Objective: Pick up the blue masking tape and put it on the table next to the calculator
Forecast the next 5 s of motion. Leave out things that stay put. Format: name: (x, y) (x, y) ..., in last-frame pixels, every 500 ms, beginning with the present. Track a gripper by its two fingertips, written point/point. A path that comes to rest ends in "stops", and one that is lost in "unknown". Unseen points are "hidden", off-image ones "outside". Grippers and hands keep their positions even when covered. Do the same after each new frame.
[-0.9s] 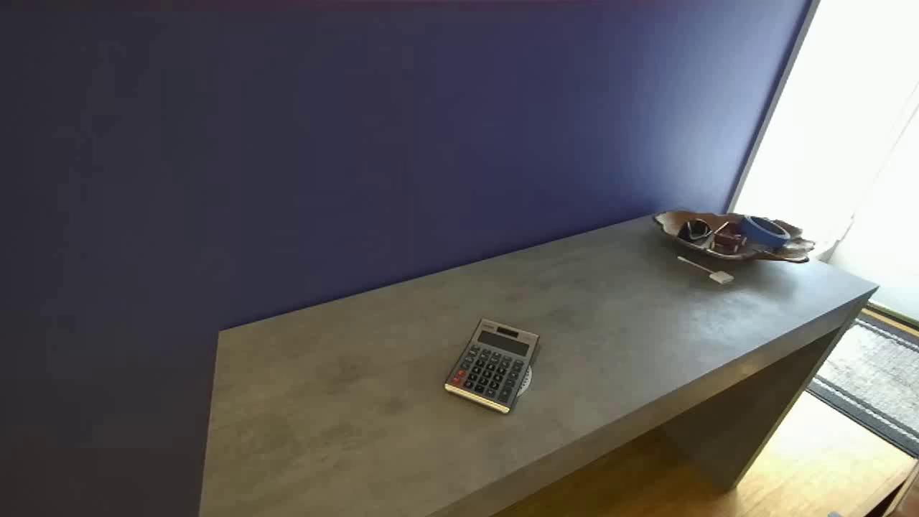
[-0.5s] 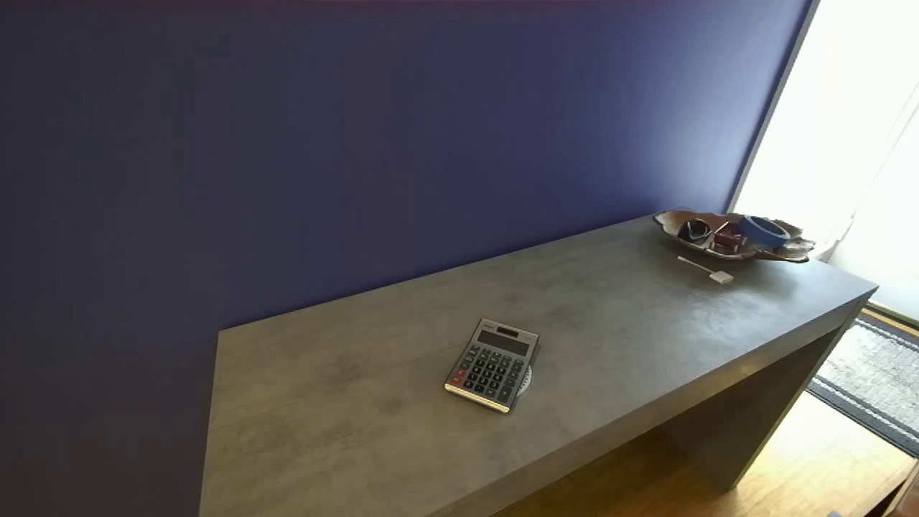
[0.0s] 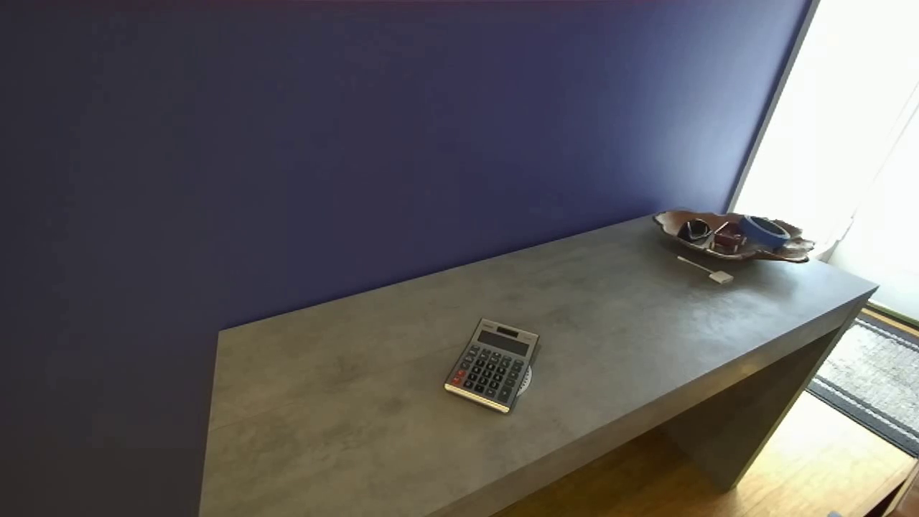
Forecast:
blue masking tape roll: (764, 231) (764, 231) (764, 231) (764, 231) (764, 232) (765, 233) (765, 234) (780, 215) (753, 187) (713, 177) (669, 183)
gripper: outside (887, 104)/(853, 114) (840, 183)/(815, 197) (801, 187)/(776, 201) (793, 226)/(765, 243) (772, 230)/(747, 247) (756, 238)/(746, 246) (762, 231)/(761, 232) (744, 203)/(742, 204) (684, 201)/(683, 202) (670, 204)/(670, 205)

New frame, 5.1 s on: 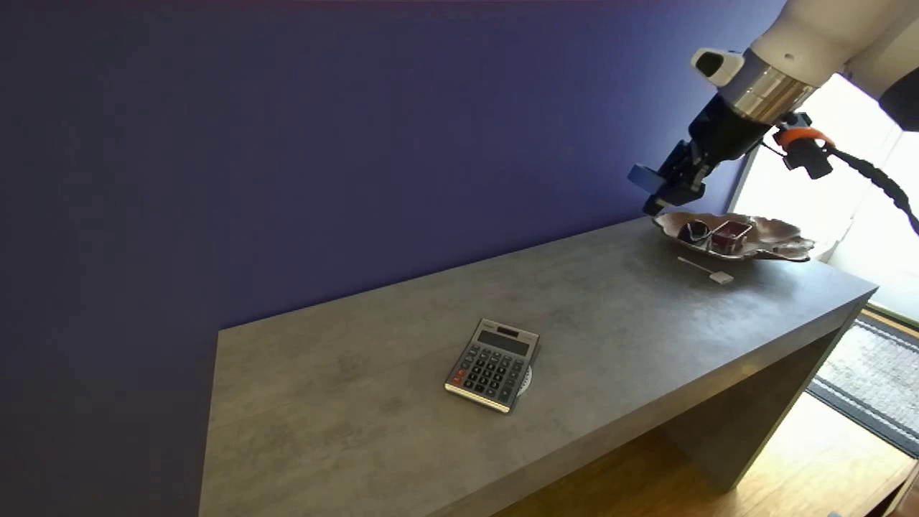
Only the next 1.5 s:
blue masking tape roll: (656, 184) (562, 246) (539, 295) (533, 311)
gripper: (647, 209)/(647, 211) (564, 273)/(565, 276) (550, 323)/(552, 326) (520, 267)/(538, 287)

